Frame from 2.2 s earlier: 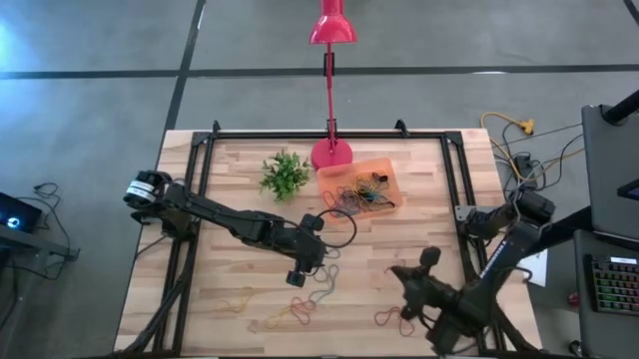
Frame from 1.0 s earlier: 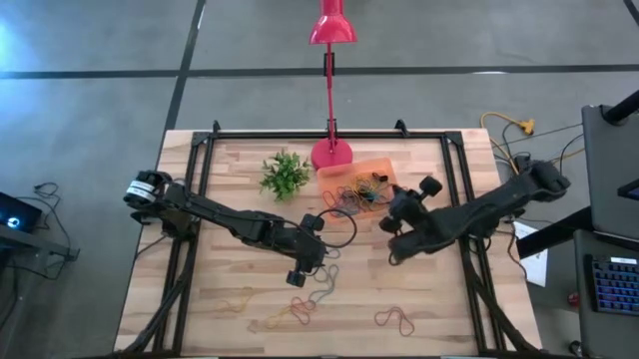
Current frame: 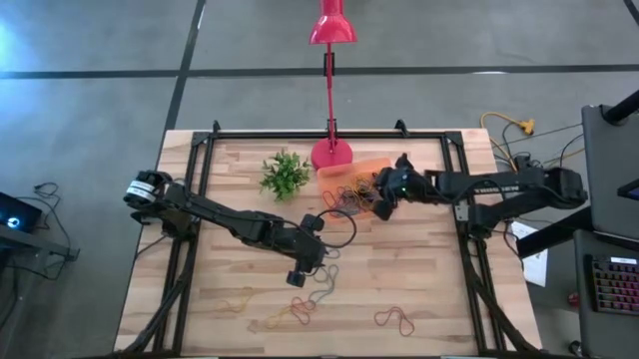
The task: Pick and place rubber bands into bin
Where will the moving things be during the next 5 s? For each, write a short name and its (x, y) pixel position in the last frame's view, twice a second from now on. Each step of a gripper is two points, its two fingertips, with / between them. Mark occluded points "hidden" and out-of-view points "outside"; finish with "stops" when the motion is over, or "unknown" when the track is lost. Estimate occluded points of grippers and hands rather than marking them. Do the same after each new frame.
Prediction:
robot's left gripper: (328, 254)/(325, 263) (325, 254)/(323, 264) (317, 259)/(315, 269) (304, 293)/(300, 302) (309, 301)/(305, 311) (307, 310)/(304, 319) (305, 310)/(301, 319) (304, 309)/(300, 318) (303, 308)/(300, 317) (301, 312)/(301, 312) (303, 312)/(303, 312)
robot's right gripper: (373, 186)/(373, 186) (363, 198)/(365, 195) (364, 208)/(365, 199) (368, 245)/(366, 235) (373, 275)/(370, 264) stops

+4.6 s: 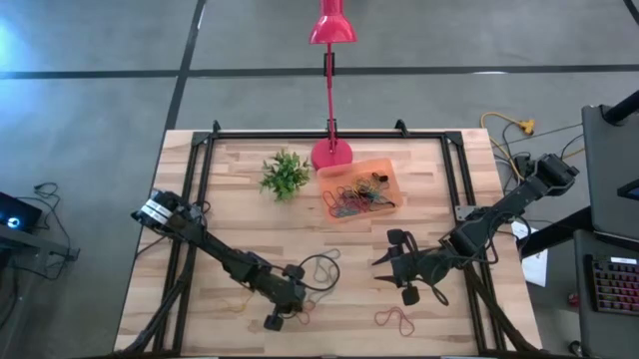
robot's left gripper: (301, 312)/(301, 312) (303, 313)/(303, 313) (302, 314)/(302, 314) (302, 314)/(302, 314) (311, 304)/(309, 309) (320, 276)/(320, 283) (321, 273)/(319, 280) (324, 272)/(323, 278) (326, 260)/(325, 267) (326, 251)/(326, 257) (325, 248)/(325, 254)

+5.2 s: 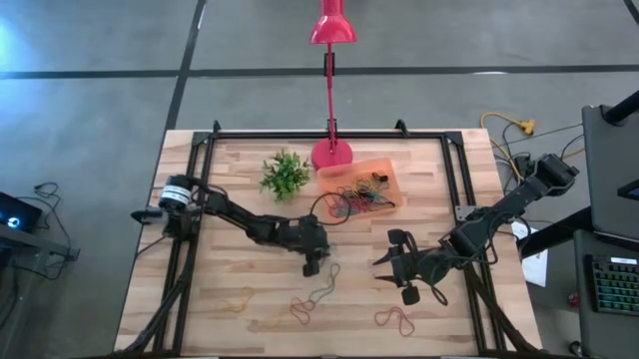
gray rubber band: (324, 254) (324, 253) (324, 252) (329, 227) (336, 207) (343, 201) stops
robot's left gripper: (324, 248)/(324, 254) (321, 251)/(321, 251) (328, 249)/(328, 249) (333, 223)/(333, 223) (336, 185)/(336, 185) (351, 186)/(351, 186) (349, 184)/(351, 190) (328, 212)/(329, 220) (313, 244)/(312, 253) (309, 253)/(308, 262) (315, 253)/(314, 262)
robot's right gripper: (375, 277)/(373, 266) (375, 277)/(373, 266) (375, 276)/(373, 266) (375, 276)/(373, 266) (375, 276)/(373, 266) (375, 276)/(372, 265) (375, 275)/(373, 265) (385, 284)/(383, 274) (402, 313)/(398, 303) (408, 339)/(406, 329) (413, 335)/(411, 325)

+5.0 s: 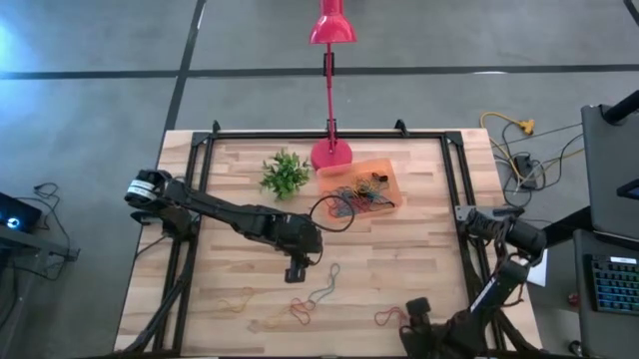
robot's right gripper: (413, 335)/(411, 325) (404, 324)/(402, 314) (400, 318)/(398, 308) (399, 318)/(397, 308) (397, 317)/(396, 310) (388, 318)/(388, 318) (380, 303)/(380, 303) (393, 308)/(393, 308) (396, 313)/(395, 306) (393, 318)/(393, 307) (395, 310)/(395, 308)

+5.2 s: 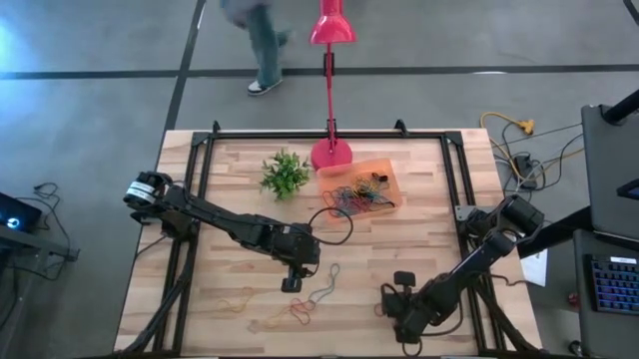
red rubber band: (392, 313) (392, 312) (390, 306) hidden hidden hidden hidden hidden hidden (359, 182) (358, 182)
robot's left gripper: (315, 263)/(313, 272) (315, 263)/(313, 272) (313, 263)/(312, 272) (314, 264)/(312, 273) (314, 264)/(312, 273) (314, 264)/(312, 273) (304, 262)/(302, 271) (285, 257)/(283, 266) (284, 257)/(282, 266) (284, 257)/(282, 266) (280, 265)/(278, 274)
robot's right gripper: (395, 309)/(395, 308) (394, 299)/(394, 299) (392, 293)/(392, 293) (390, 282)/(390, 282) (385, 263)/(385, 263) (372, 233)/(372, 233) (370, 187)/(370, 187) (373, 158)/(373, 158) (369, 155)/(369, 155) (365, 169)/(366, 166) (358, 195)/(359, 186)

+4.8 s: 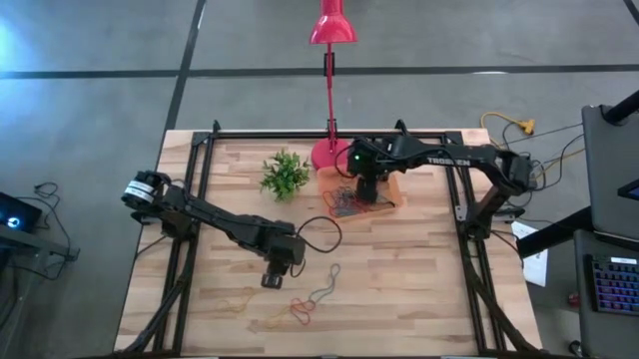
yellow rubber band: (238, 301) (238, 301) (238, 301) hidden hidden hidden hidden hidden hidden (283, 283) (296, 278)
robot's left gripper: (290, 259)/(288, 268) (265, 277)/(264, 286) (250, 293)/(251, 302) (233, 300)/(234, 309) (239, 309)/(240, 319) (250, 297)/(251, 306) (266, 282)/(268, 291) (271, 280)/(273, 287) (274, 286)/(274, 286) (283, 276)/(283, 276) (295, 272)/(295, 272)
robot's right gripper: (360, 181)/(363, 173) (360, 220)/(358, 210) (370, 248)/(368, 238) (373, 265)/(371, 254) stops

